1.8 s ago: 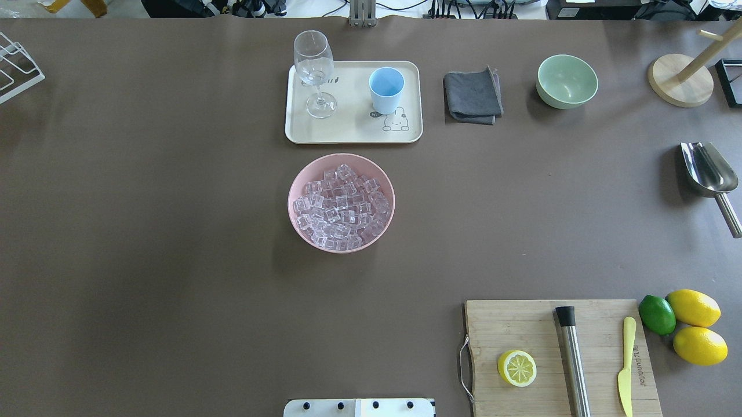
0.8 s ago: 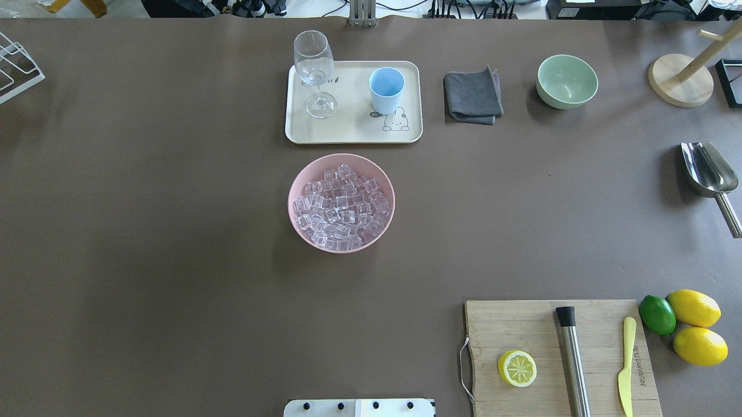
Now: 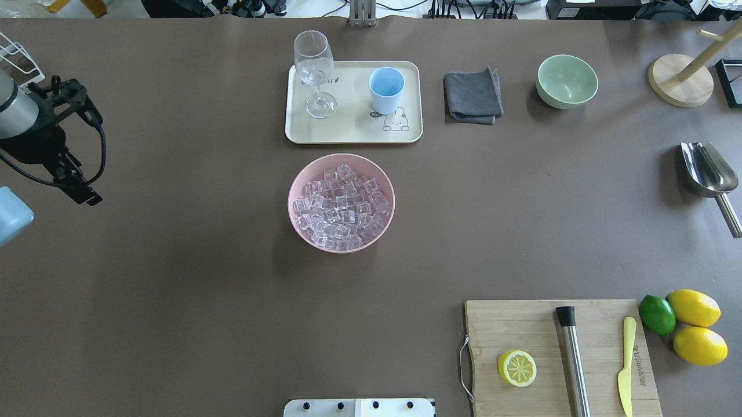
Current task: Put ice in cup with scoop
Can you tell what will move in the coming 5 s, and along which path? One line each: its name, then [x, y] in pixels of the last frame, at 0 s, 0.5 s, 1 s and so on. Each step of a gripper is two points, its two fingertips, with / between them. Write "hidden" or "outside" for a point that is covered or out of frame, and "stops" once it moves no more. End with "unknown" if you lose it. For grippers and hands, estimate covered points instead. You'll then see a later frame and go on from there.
metal ice scoop: [711, 178] [711, 178] [711, 178] [711, 178] [711, 178] [711, 178] [711, 178] [711, 178] [708, 176] [707, 172] [702, 128]
left gripper: [100, 198]/[94, 204] [152, 216]/[147, 222] [198, 229]/[195, 234] [223, 238]/[221, 243] [251, 244]/[248, 249] [256, 242]/[254, 247] [263, 192]/[267, 236] [269, 189]/[271, 233] [277, 187]/[280, 231] [281, 187]/[284, 231] [289, 191]/[289, 236]
right gripper: outside outside [735, 217]/[739, 202] [729, 219]/[734, 204] [722, 223]/[725, 209] [719, 224]/[724, 211] [718, 224]/[723, 212] [719, 225]/[725, 213] [720, 222]/[726, 211] [722, 219]/[728, 207] [738, 181]/[741, 172]

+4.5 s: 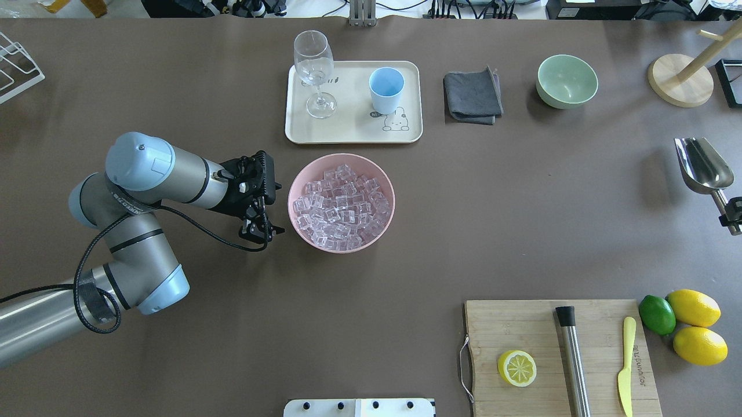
metal ice scoop: [707, 175] [702, 131] [661, 111] [617, 93] [573, 96] [539, 119] [509, 139] [478, 175] [451, 185] [441, 190] [435, 193]
right gripper: [721, 221]/[727, 210] [737, 184]/[741, 174] [708, 158]/[713, 148] [675, 134]/[682, 124] [636, 131]/[641, 121] [604, 148]/[609, 137] [574, 162]/[577, 150] [538, 191]/[541, 177] [502, 197]/[503, 184] [489, 199]/[490, 185] [482, 199]/[482, 186]

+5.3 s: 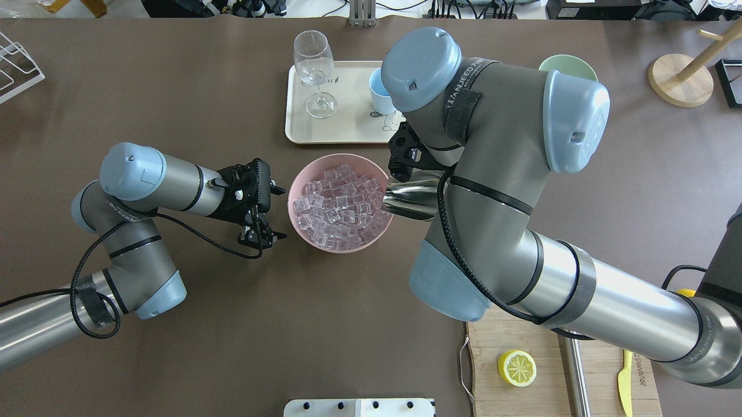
metal ice scoop: [432, 196] [428, 196] [421, 196] [407, 196] [392, 199] [383, 201] [373, 204] [368, 206] stops
clear ice cubes: [341, 209] [341, 209] [341, 209] [341, 209] hidden hidden hidden hidden [325, 207] stops
right gripper: [482, 198]/[482, 185] [482, 197]/[482, 185] [482, 193]/[482, 180] [471, 189]/[471, 176] [451, 192]/[451, 178] [441, 196]/[441, 183] [432, 201]/[432, 188] [424, 206]/[424, 193] [419, 211]/[420, 199] [416, 216]/[417, 203] [414, 219]/[415, 206]

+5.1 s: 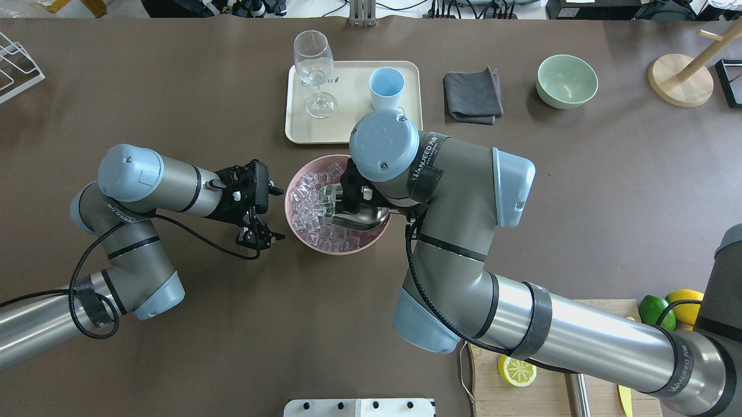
metal ice scoop: [364, 207] [357, 208] [352, 207] [353, 202] [387, 168] [442, 124] [464, 92] [454, 74] [445, 73] hidden hidden
clear ice cubes: [323, 205] [318, 204] [317, 203] [326, 201] [367, 166] [428, 124] [454, 94] [444, 78] hidden hidden hidden
left gripper: [284, 192]/[285, 236] [283, 193]/[284, 237] [281, 193]/[283, 237] [281, 193]/[283, 237] [280, 193]/[282, 237] [273, 188]/[275, 232] [252, 182]/[254, 229] [210, 169]/[212, 217] [148, 145]/[149, 193] outside outside
right gripper: [414, 220]/[415, 207] [410, 223]/[412, 210] [408, 224]/[411, 211] [412, 221]/[414, 208] [446, 193]/[450, 181] [491, 158]/[498, 148] [506, 130]/[513, 121] [499, 108]/[506, 98] [495, 95]/[501, 85] [493, 85]/[498, 74] [493, 74]/[496, 63]

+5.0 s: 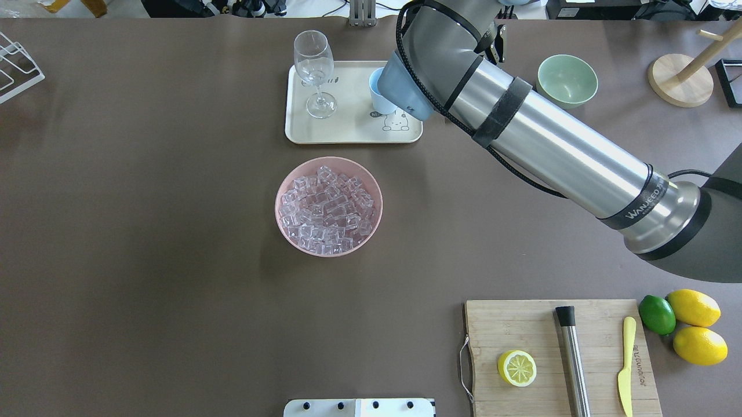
metal ice scoop: hidden hidden hidden [429, 81] [451, 82] [503, 78] [618, 88] [706, 122] [734, 151] [726, 162] [705, 168]
right gripper: [493, 74]/[496, 63] [491, 73]/[494, 61] [490, 80]/[494, 69] [489, 87]/[493, 75] [511, 96]/[516, 84] [562, 107]/[568, 96] [668, 134]/[675, 125] outside outside [728, 212]/[741, 207] [712, 217]/[725, 213]

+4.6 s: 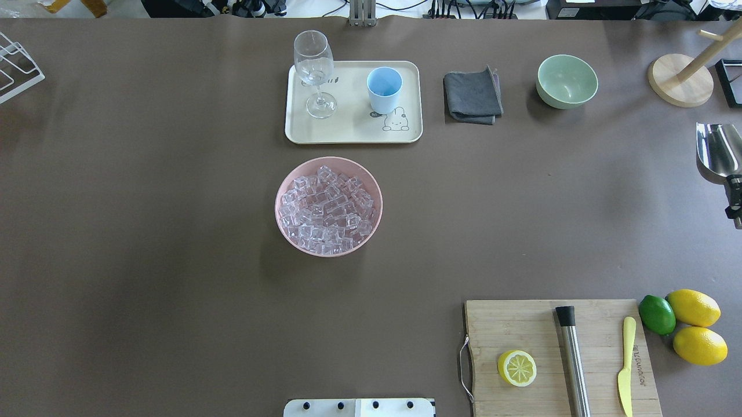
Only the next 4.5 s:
metal ice scoop: [722, 163] [701, 169] [681, 175] [675, 180] [673, 183] stops
right gripper: [728, 212]/[741, 207] [707, 219]/[721, 215] [688, 225]/[702, 222] [683, 229]/[697, 225] [681, 230]/[695, 226] [678, 227]/[699, 224] [673, 218]/[712, 218] outside outside outside

